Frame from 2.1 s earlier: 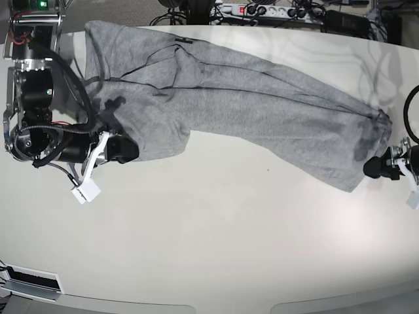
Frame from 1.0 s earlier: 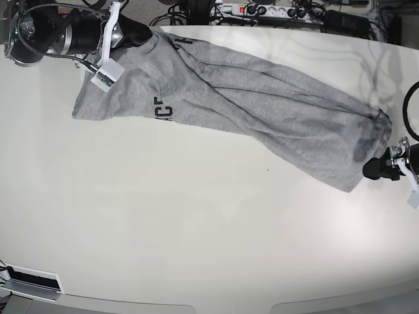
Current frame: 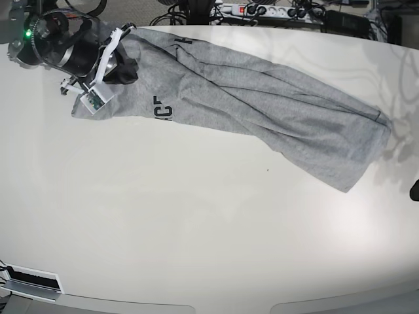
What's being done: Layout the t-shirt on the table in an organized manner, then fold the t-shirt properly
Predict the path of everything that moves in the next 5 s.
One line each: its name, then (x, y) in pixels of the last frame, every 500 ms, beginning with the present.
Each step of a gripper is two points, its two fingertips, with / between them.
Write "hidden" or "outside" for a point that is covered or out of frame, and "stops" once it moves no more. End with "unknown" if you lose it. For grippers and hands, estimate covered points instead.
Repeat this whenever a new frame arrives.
gray t-shirt: (230, 99) (230, 99) (217, 100) (217, 100) (217, 100) (217, 99) (221, 99) (234, 102) (218, 99) (197, 97) (194, 97)
robot's left gripper: outside/(414, 187) (417, 150)/(404, 151) (395, 147)/(381, 147) (366, 131)/(352, 129) (389, 133)/(374, 131) (371, 123)/(358, 121) (375, 132)/(373, 132) (376, 147)/(375, 147) (305, 138)/(304, 136) (240, 112)/(239, 109) (238, 112)/(229, 96)
robot's right gripper: (140, 78)/(140, 79) (133, 74)/(133, 74) (110, 73)/(109, 74) (110, 73)/(109, 74) (115, 72)/(114, 73) (115, 71)/(114, 72) (116, 76)/(115, 76) (124, 91)/(123, 92) (126, 93)/(126, 93) (130, 95)/(130, 95) (118, 118)/(98, 128)

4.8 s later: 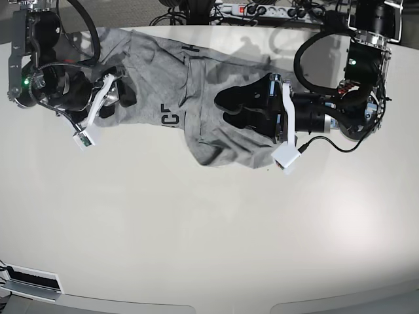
gray t-shirt: (194, 97) (194, 97) (195, 97) (196, 96) (167, 100) (135, 112) (170, 109) (205, 100) (208, 98) (208, 98) (203, 112)
robot's left gripper: (234, 113)/(226, 98) (266, 128)/(255, 113) (333, 166)/(319, 156) (336, 165)/(322, 155) (336, 166)/(322, 156) (338, 165)/(323, 154) (337, 163)/(323, 153) (328, 158)/(325, 156) (271, 109)/(271, 108) (233, 37)/(232, 37) (256, 93)/(256, 93)
robot's right gripper: (138, 100)/(119, 113) (76, 108)/(54, 111) (100, 79)/(84, 77) (129, 77)/(115, 76) (89, 94)/(87, 95) (65, 127)/(62, 130) (199, 107)/(196, 110) (235, 108)/(216, 138) (194, 168)/(193, 169) (173, 142)/(173, 143) (172, 119)/(172, 120)

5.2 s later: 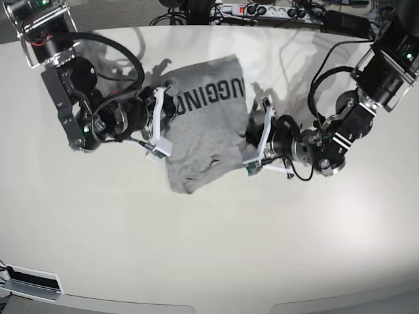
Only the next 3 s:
robot's left gripper: (258, 130)/(258, 129) (259, 168)/(259, 168) (291, 134)/(291, 133) (318, 44)/(318, 44) outside outside outside
robot's right gripper: (180, 101)/(179, 102) (166, 130)/(165, 131) (107, 129)/(106, 129) (70, 57)/(69, 57) outside outside outside

